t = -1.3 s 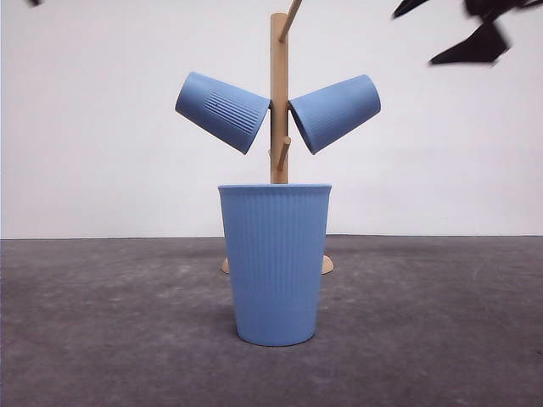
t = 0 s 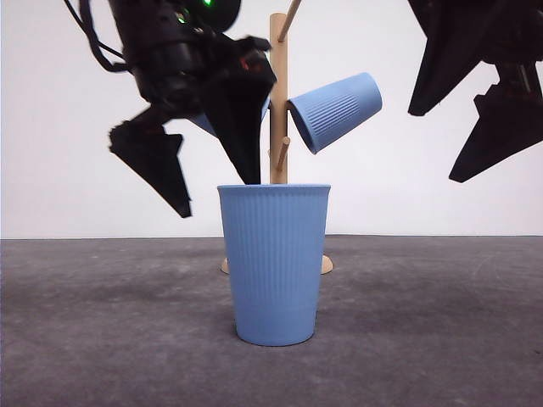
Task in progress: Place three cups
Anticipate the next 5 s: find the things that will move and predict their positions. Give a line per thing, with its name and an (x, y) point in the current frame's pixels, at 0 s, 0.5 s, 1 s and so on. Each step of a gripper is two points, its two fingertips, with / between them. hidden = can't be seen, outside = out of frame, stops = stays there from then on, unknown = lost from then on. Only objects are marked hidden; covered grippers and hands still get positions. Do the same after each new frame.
blue ribbed cup: (275, 261) (263, 209) (251, 153) (237, 70) (253, 22) (260, 13) (281, 29) (305, 51) (319, 83) (304, 138) (302, 162)
left gripper: (187, 217)/(257, 198) (194, 199)/(238, 185) (203, 181)/(217, 170) (211, 118)/(217, 105) (234, 75)/(236, 62) (238, 63)/(235, 35) outside outside outside outside outside
right gripper: (412, 114)/(451, 179) (400, 90)/(431, 166) (387, 64)/(409, 151) (350, 12)/(365, 118) (300, 0)/(307, 91) (267, 0)/(271, 99) (275, 16)/(286, 111) (292, 36)/(312, 123) (299, 65)/(326, 144) (277, 116)/(303, 185) (275, 138)/(295, 199)

